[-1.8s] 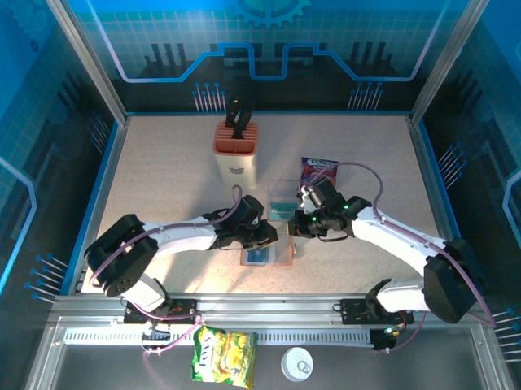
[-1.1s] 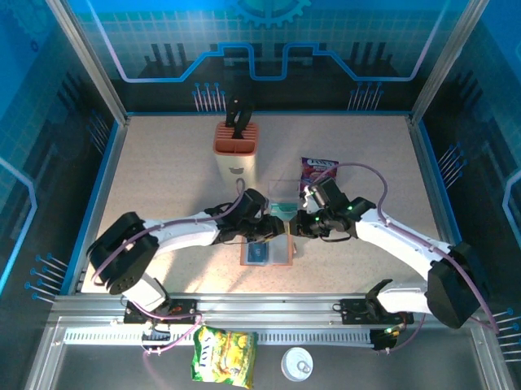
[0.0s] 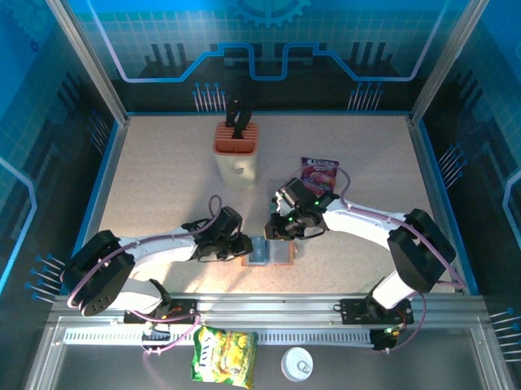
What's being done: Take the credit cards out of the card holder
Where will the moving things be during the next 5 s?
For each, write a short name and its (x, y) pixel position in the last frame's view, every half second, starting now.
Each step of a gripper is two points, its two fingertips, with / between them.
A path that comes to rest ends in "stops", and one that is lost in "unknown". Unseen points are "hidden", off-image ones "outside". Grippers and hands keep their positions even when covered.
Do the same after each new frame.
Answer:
robot's right gripper: (267, 237)/(271, 238) (264, 239)/(267, 239) (262, 240)/(265, 240) (263, 247)/(268, 248) (263, 249)/(266, 250) (263, 250)/(267, 250) (265, 250)/(270, 251) stops

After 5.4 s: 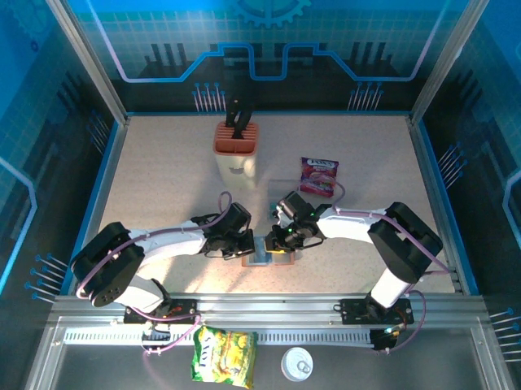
blue credit card: (262, 249) (263, 249) (263, 249) (263, 249) (263, 249) (263, 248) (270, 247) (277, 239) (285, 228) (289, 214) (287, 193)
robot's left gripper: (251, 251)/(251, 251) (251, 251)/(251, 251) (251, 251)/(251, 251) (251, 251)/(251, 251) (251, 251)/(251, 251) (251, 251)/(251, 251) (251, 251)/(251, 251) (251, 251)/(253, 250) (250, 241)/(254, 240) (244, 242)/(250, 240) (241, 242)/(247, 239)
robot's right gripper: (268, 250)/(272, 250) (270, 249)/(274, 250) (270, 249)/(273, 250) (268, 250)/(272, 251) (267, 250)/(271, 251) (269, 250)/(270, 251) (278, 247)/(279, 247) (283, 240)/(283, 240) (288, 226)/(288, 226) (297, 216)/(297, 216) (291, 192)/(291, 192)

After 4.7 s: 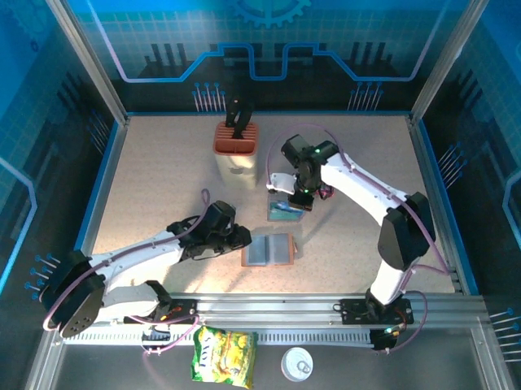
blue credit card: (289, 207) (286, 193) stops
robot's right gripper: (295, 205)/(295, 205) (289, 187)/(289, 187) (288, 193)/(288, 193) (287, 194)/(288, 191) (287, 181)/(288, 179) (288, 187)/(289, 184) (287, 185)/(289, 181) (287, 189)/(290, 182) (287, 191)/(290, 182) (286, 186)/(289, 176) (282, 197)/(286, 188)

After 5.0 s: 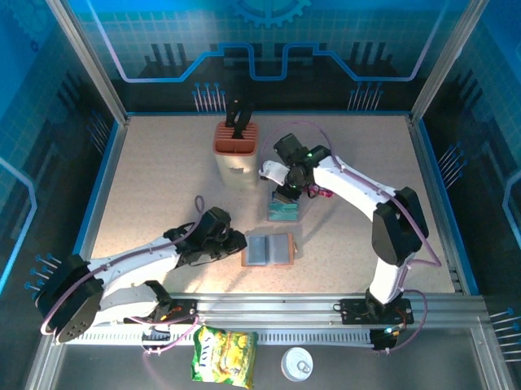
robot's right gripper: (282, 197)/(286, 188) (267, 217)/(274, 210) (265, 238)/(270, 237) (259, 246)/(263, 246) (256, 246)/(261, 246) (255, 247)/(260, 247) (251, 249)/(256, 250) (256, 252)/(262, 252) (259, 251)/(266, 252) (262, 253)/(269, 253) (256, 252)/(262, 252)

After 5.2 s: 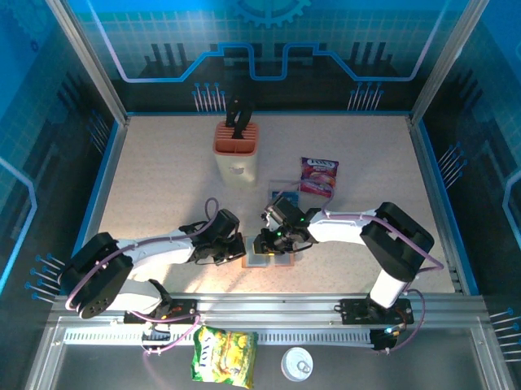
robot's left gripper: (242, 253)/(242, 253) (242, 253)/(242, 253) (242, 246)/(245, 245) (250, 246)/(256, 244) (251, 247)/(257, 244) (252, 250)/(259, 247) (256, 247)/(260, 245) (263, 242)/(267, 240) (276, 241)/(282, 239) (276, 237)/(287, 233) (253, 240)/(261, 236)
robot's right gripper: (257, 252)/(262, 253) (263, 251)/(269, 252) (263, 254)/(268, 255) (265, 254)/(268, 255) (264, 254)/(267, 255) (264, 254)/(267, 255) (265, 251)/(269, 251) (281, 231)/(286, 231) (287, 229)/(292, 229) (288, 227)/(293, 227) (282, 232)/(287, 232)

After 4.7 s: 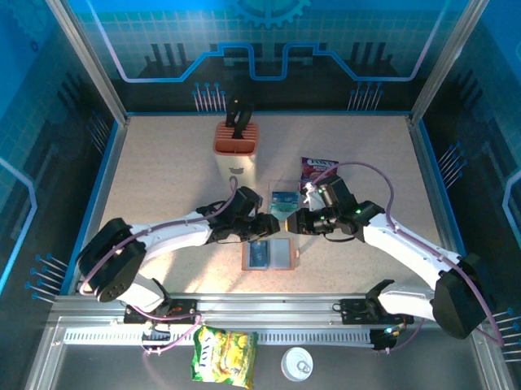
robot's left gripper: (268, 234)/(278, 230) (248, 245)/(255, 242) (244, 251)/(249, 249) (246, 253)/(250, 251) (245, 255)/(248, 254) (244, 256)/(247, 255) (243, 256)/(246, 255) (249, 251)/(250, 251) stops
robot's right gripper: (287, 227)/(292, 227) (278, 236)/(283, 236) (271, 244)/(276, 245) (268, 248)/(273, 249) (263, 253)/(268, 253) stops

